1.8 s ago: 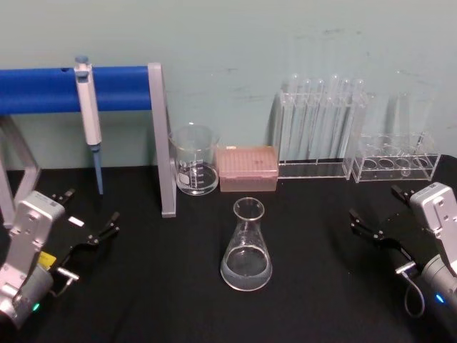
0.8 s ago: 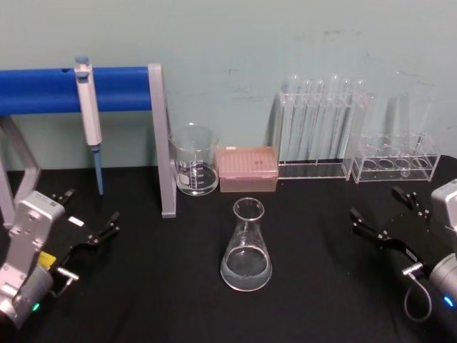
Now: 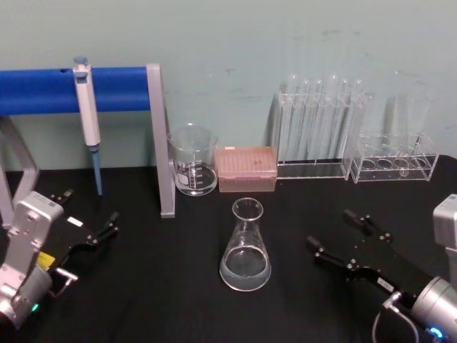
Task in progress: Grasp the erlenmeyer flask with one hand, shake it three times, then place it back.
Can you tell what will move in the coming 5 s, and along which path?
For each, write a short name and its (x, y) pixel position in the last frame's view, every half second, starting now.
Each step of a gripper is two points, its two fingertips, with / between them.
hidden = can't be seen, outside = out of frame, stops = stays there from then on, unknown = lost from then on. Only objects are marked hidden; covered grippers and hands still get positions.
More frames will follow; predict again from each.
robot's right gripper: (314, 239)/(349, 213) (280, 250)/(311, 220) (265, 244)/(293, 214) (255, 236)/(280, 206) (241, 231)/(266, 202) (232, 230)/(258, 201) (231, 228)/(257, 199) (230, 229)/(257, 200) (231, 228)/(257, 200) (235, 222)/(251, 205) (237, 220)/(250, 206)

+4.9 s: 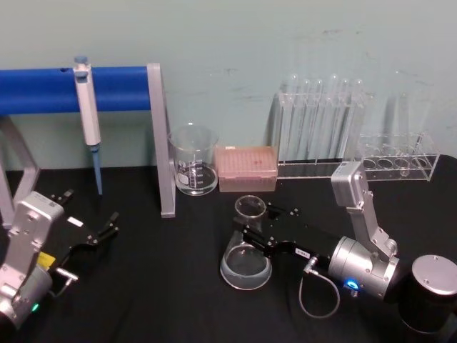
glass erlenmeyer flask: (247, 246) (247, 246) (251, 233) (271, 211) (293, 195) (289, 198) (260, 216) (237, 230) (224, 240) (248, 219) (302, 193)
robot's right gripper: (237, 220)/(250, 207) (237, 220)/(250, 206) (243, 206)/(256, 194) (261, 183)/(276, 172) (294, 163)/(311, 154) (296, 164)/(314, 156) (261, 183)/(276, 172) (220, 208)/(234, 192) (210, 218)/(222, 200) (234, 192)/(249, 178) (296, 161)/(315, 152)

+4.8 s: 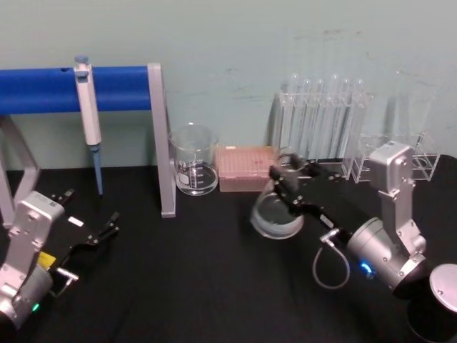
glass erlenmeyer flask: (281, 197) (333, 186) (318, 191) (278, 204) (245, 222) (234, 228) (251, 216) (304, 195) (316, 193) (291, 203) (266, 213)
robot's right gripper: (272, 169)/(290, 159) (330, 155)/(350, 150) (324, 158)/(343, 153) (273, 172)/(290, 163) (237, 192)/(252, 179) (222, 203)/(237, 188) (235, 191)/(250, 178) (299, 161)/(317, 153) (339, 156)/(359, 149) (313, 162)/(332, 154) (261, 183)/(277, 171)

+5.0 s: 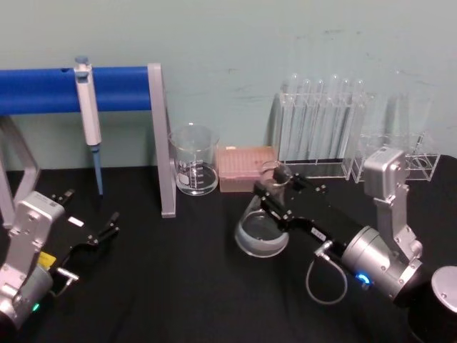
glass erlenmeyer flask: (266, 213) (248, 224) (247, 227) (246, 229) (246, 236) (245, 245) (243, 250) stops
robot's right gripper: (261, 183)/(277, 171) (240, 196)/(256, 183) (238, 196)/(254, 183) (238, 198)/(253, 185) (235, 208)/(250, 195) (234, 220)/(248, 206) (232, 223)/(246, 210) (232, 224)/(245, 211) (232, 226)/(245, 213) stops

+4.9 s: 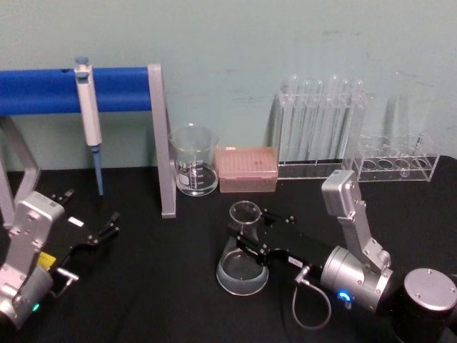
robot's right gripper: (232, 226)/(245, 213) (226, 234)/(251, 209) (225, 235)/(254, 207) (225, 235)/(254, 206) (231, 244)/(259, 213) (260, 246)/(288, 216) (293, 209)/(327, 187) (301, 191)/(341, 176) (305, 199)/(345, 189) (305, 209)/(345, 199) (304, 213)/(342, 202)

